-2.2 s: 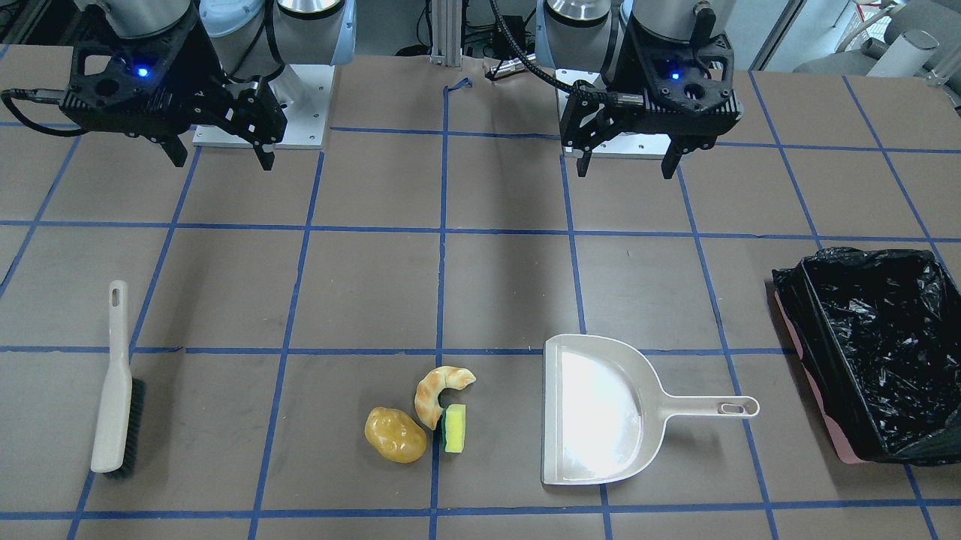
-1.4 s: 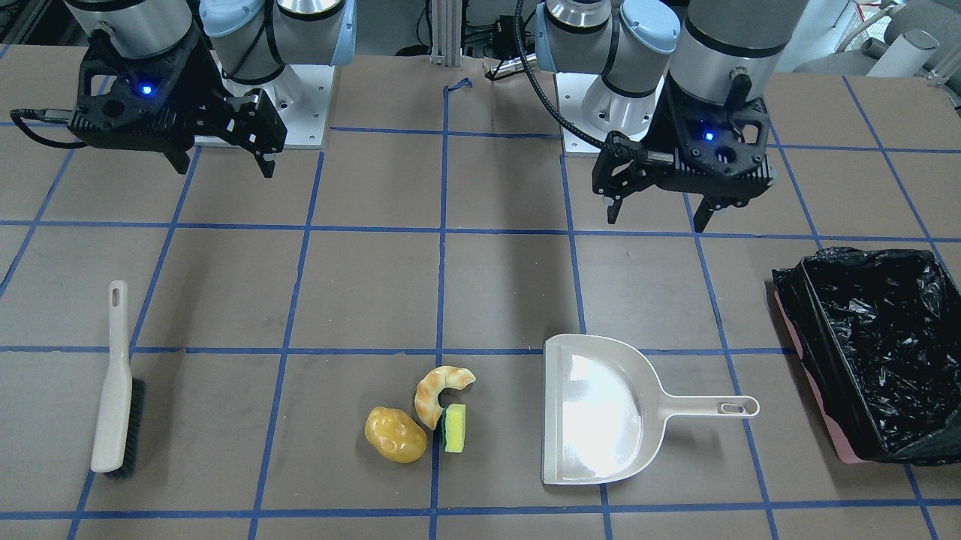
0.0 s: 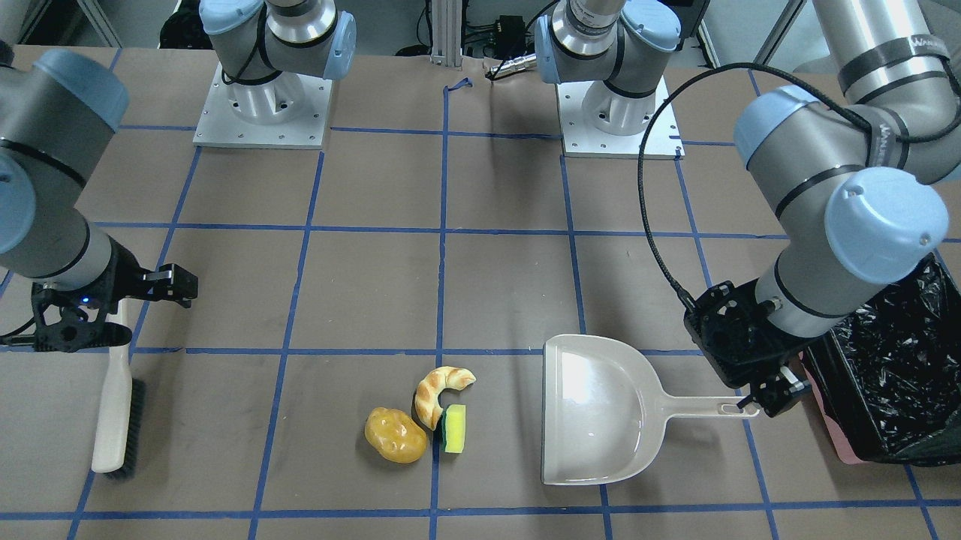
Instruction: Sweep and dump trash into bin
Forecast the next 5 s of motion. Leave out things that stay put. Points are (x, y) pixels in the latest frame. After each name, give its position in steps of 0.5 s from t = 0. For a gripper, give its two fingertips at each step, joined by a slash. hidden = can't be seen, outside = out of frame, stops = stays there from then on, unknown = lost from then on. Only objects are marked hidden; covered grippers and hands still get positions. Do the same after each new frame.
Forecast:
white hand brush: (116, 396) (116, 396) (116, 396) (117, 396) (126, 394) (128, 390) (136, 385) (191, 380) (246, 376) (292, 373) (326, 372)
robot's left gripper: (739, 416)/(705, 354) (713, 432)/(693, 370) (692, 451)/(674, 390) (700, 443)/(688, 384) (681, 433)/(672, 375) (676, 433)/(668, 376) (668, 430)/(661, 375) (660, 420)/(656, 385) (657, 417)/(655, 394) (658, 412)/(657, 406) (657, 412)/(657, 407)
robot's right gripper: (165, 312)/(96, 320) (139, 312)/(73, 323) (150, 301)/(91, 314) (146, 305)/(95, 317) (134, 308)/(115, 313) (127, 309)/(108, 312) (155, 297)/(136, 297) (234, 290)/(215, 288) (285, 284)/(267, 280) (320, 283)/(303, 280) (345, 284)/(329, 281)

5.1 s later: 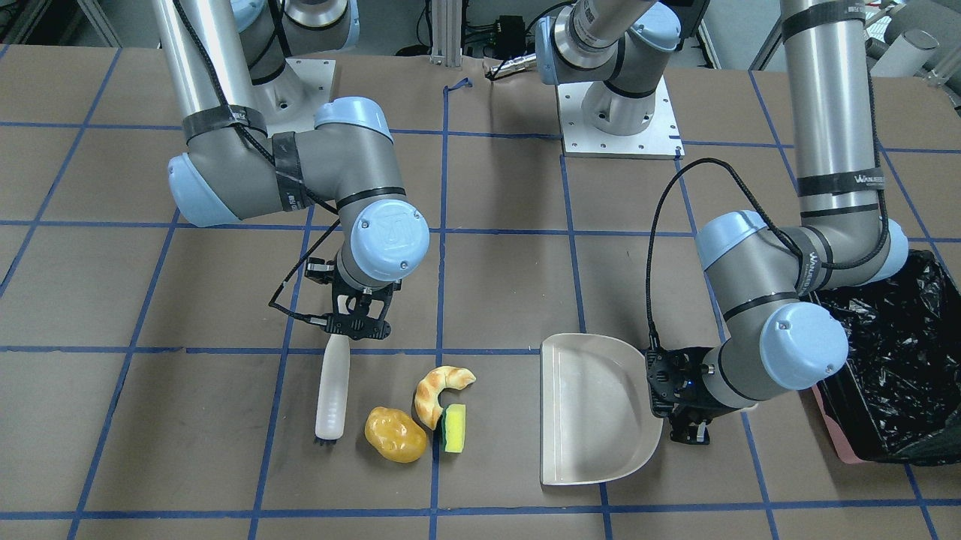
white hand brush: (335, 372) (347, 374) (359, 377) (372, 379) (375, 386) (385, 386) (399, 381) (412, 376) (426, 374) (441, 372) (459, 370)
yellow-brown potato: (395, 435) (400, 436) (406, 437) (411, 438) (416, 440) (423, 443) (432, 447) (441, 450) (451, 453) (460, 456) (468, 461)
curved croissant: (438, 391) (438, 391) (438, 391) (438, 391) (438, 391) (440, 390) (442, 388) (445, 386) (456, 386) (470, 388) (488, 389)
yellow-green sponge: (453, 428) (453, 428) (453, 428) (453, 428) (454, 428) (458, 426) (464, 425) (471, 423) (482, 423) (493, 424) (506, 428)
robot's right gripper: (352, 285)/(336, 283) (370, 290)/(354, 288) (384, 291)/(369, 288) (388, 295)/(373, 293) (391, 304)/(375, 302) (401, 302)/(385, 300) (415, 297)/(400, 295) (427, 293)/(412, 291) (440, 293)/(425, 291) (451, 295)/(436, 293) (465, 294)/(450, 293)

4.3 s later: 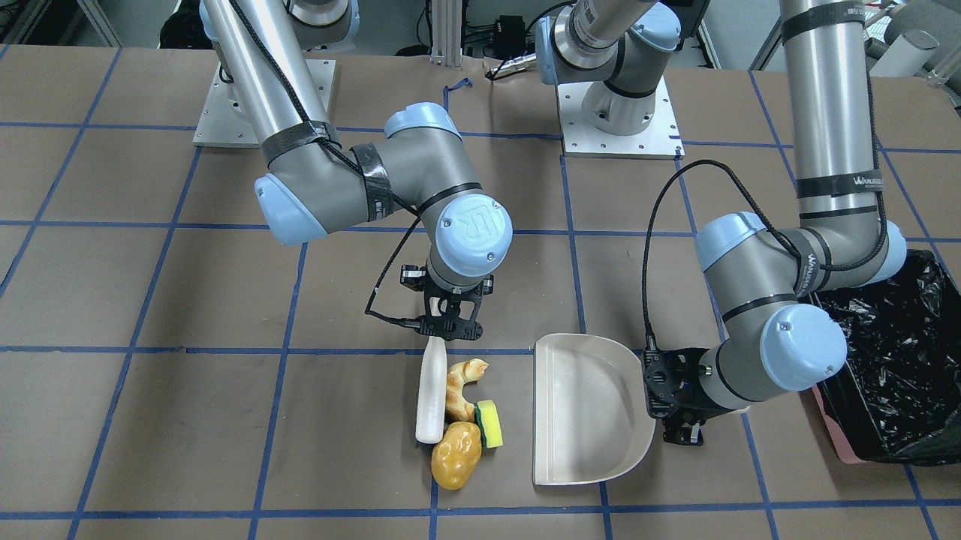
white hand brush: (434, 372) (452, 371) (470, 370) (489, 368) (513, 362) (537, 357) (562, 350) (589, 335) (561, 346) (519, 364) (477, 382)
yellow-brown potato: (456, 455) (465, 459) (473, 463) stops
curved croissant: (463, 387) (480, 389) (498, 390) (518, 391) (542, 388) (566, 385) (586, 382) stops
yellow-green sponge: (488, 423) (501, 426) (514, 429) (529, 432) (550, 431) (571, 430) (592, 428) (608, 421) stops
robot's right gripper: (446, 293)/(431, 291) (461, 295)/(445, 293) (475, 294)/(460, 292) (495, 292)/(480, 291) (515, 289)/(500, 288) (539, 286)/(524, 285) (563, 278)/(548, 277) (587, 263)/(572, 263) (594, 258)/(578, 258) (564, 274)/(547, 274) (491, 291)/(474, 290)

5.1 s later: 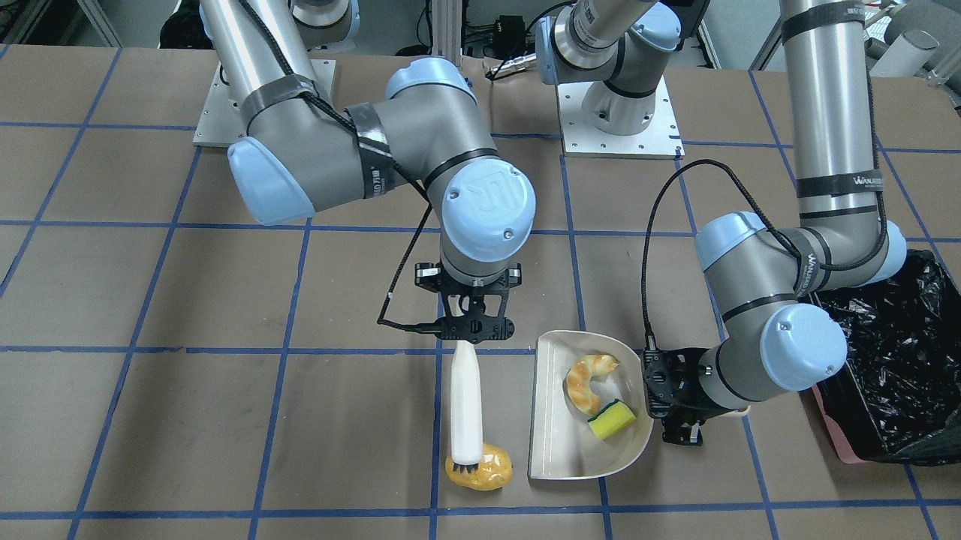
white hand brush: (467, 387) (403, 425) (389, 474) (398, 480) (412, 475) (425, 469) (450, 455) (470, 444) (487, 434) (505, 424) (521, 413)
yellow-brown potato: (479, 467) (479, 467) (479, 467) (479, 467) (479, 467) (479, 466) (499, 461) (513, 454) (525, 446) (543, 426) (559, 427)
robot's right gripper: (471, 292)/(454, 292) (400, 322)/(382, 323) (371, 366)/(353, 370) (367, 386)/(349, 392) (372, 373)/(356, 379) (396, 364)/(379, 370) (423, 352)/(407, 357) (448, 341)/(433, 345) (462, 334)/(447, 338) (481, 326)/(465, 330) (504, 314)/(488, 317)

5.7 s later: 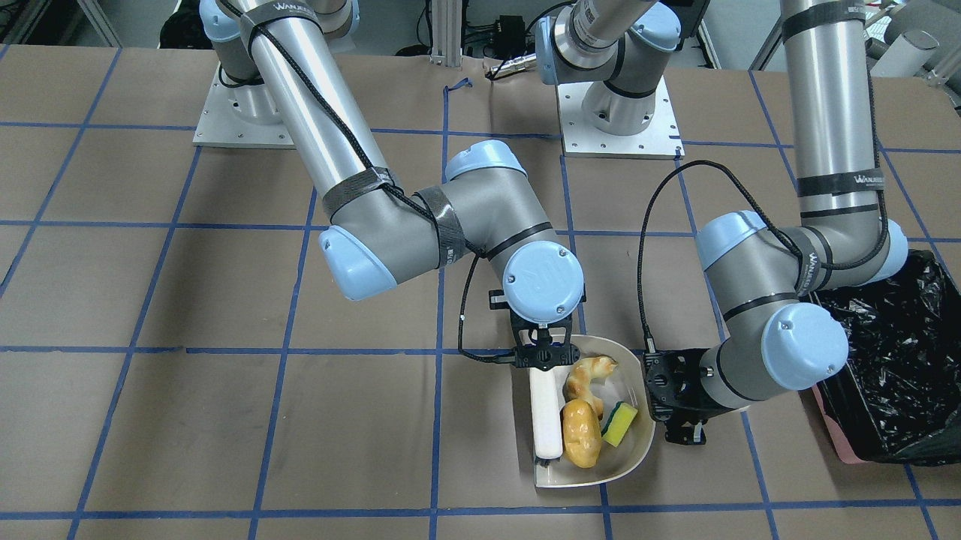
white hand brush: (544, 396) (564, 385) (524, 387) (477, 390) (406, 392) (296, 392) (198, 394) (145, 403) (92, 411) (95, 407) (100, 404)
white dustpan: (604, 409) (604, 409) (604, 409) (604, 409) (603, 411) (603, 416) (606, 420) (629, 418) (651, 416) (734, 390) (808, 364)
yellow-brown potato: (581, 434) (600, 439) (598, 441) (593, 442) (590, 444) (590, 448) (596, 451) (627, 450) (658, 449) (751, 423) (817, 405)
curved croissant: (587, 384) (593, 381) (591, 382) (589, 383) (586, 385) (583, 387) (585, 388) (607, 385) (628, 383) (702, 356) (772, 332)
yellow-green sponge: (619, 423) (624, 419) (622, 419) (619, 420) (617, 421) (617, 423) (622, 424) (649, 420) (676, 416) (760, 385) (820, 363)
robot's left gripper: (649, 413)/(648, 407) (649, 413)/(648, 407) (649, 413)/(648, 407) (649, 413)/(648, 407) (649, 413)/(648, 408) (645, 414)/(644, 409) (646, 415)/(645, 410) (665, 414)/(664, 409) (693, 404)/(690, 398) (764, 378)/(761, 372) (863, 345)/(859, 339)
robot's right gripper: (540, 300)/(524, 301) (562, 292)/(546, 292) (551, 293)/(535, 294) (510, 290)/(494, 291) (425, 291)/(408, 290) (320, 288)/(302, 287) (221, 301)/(202, 299) (143, 312)/(124, 313) (116, 320)/(97, 320) (120, 318)/(102, 318) (126, 314)/(108, 314)

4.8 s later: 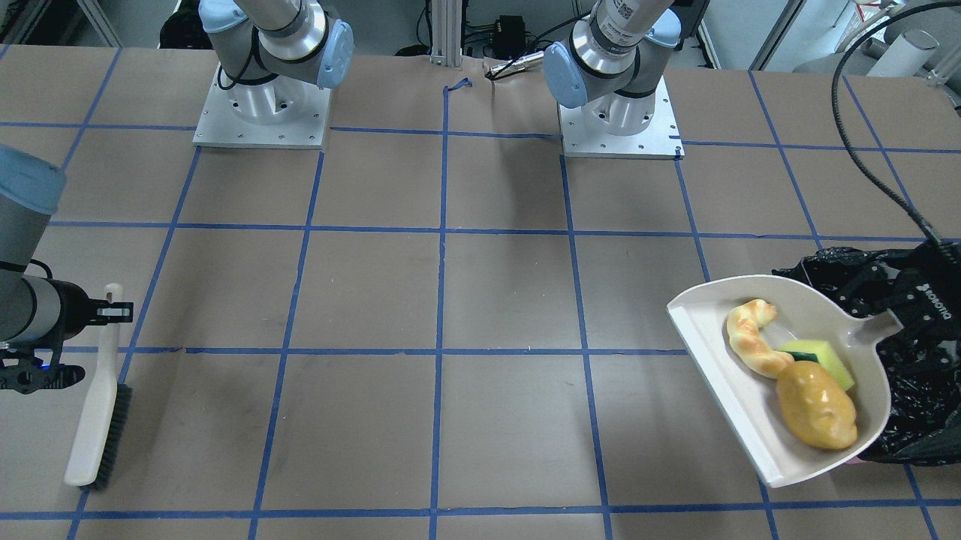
white dustpan: (793, 372) (844, 346) (895, 320) (947, 294) (946, 285) (944, 280) (947, 285) (950, 289) (952, 291) (953, 284) (954, 278)
yellow-brown potato: (817, 405) hidden hidden hidden hidden hidden hidden hidden (823, 307) stops
curved croissant: (754, 337) (815, 319) (876, 301) (937, 283) (936, 267) (933, 258) (935, 263) (937, 269) (929, 276) (890, 289) (851, 301)
yellow-green sponge: (820, 363) hidden hidden hidden hidden hidden hidden hidden hidden hidden (911, 354)
robot's left gripper: (831, 354)/(827, 348) (925, 322)/(920, 317) outside outside outside outside outside outside outside outside outside
robot's right gripper: (125, 315)/(107, 315) (128, 314)/(110, 313) (129, 319)/(110, 319) (132, 320)/(114, 319) (132, 318)/(114, 318) (133, 318)/(115, 318) (134, 319)/(116, 319) (138, 319)/(111, 319) (141, 320)/(104, 319) (136, 318)/(75, 317) (108, 293)/(33, 290)

